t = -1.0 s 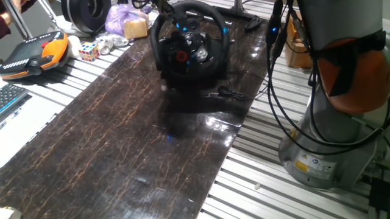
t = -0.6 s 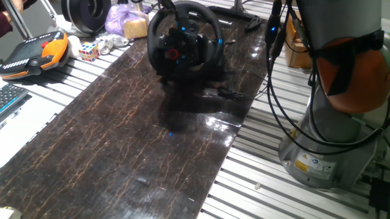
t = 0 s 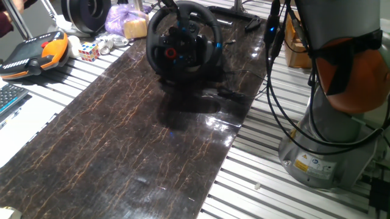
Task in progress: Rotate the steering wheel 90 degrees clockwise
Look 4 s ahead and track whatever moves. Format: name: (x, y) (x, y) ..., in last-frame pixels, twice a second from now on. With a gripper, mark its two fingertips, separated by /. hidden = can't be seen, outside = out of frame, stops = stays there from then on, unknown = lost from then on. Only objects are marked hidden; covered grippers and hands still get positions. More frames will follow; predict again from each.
gripper: (171, 3)/(175, 9) (170, 4)/(174, 10) outside/(175, 12) (157, 1)/(170, 18) (158, 19)/(169, 29) (163, 31)/(167, 34) (166, 38)/(166, 38) (166, 42)/(166, 42) (166, 44)/(166, 44)

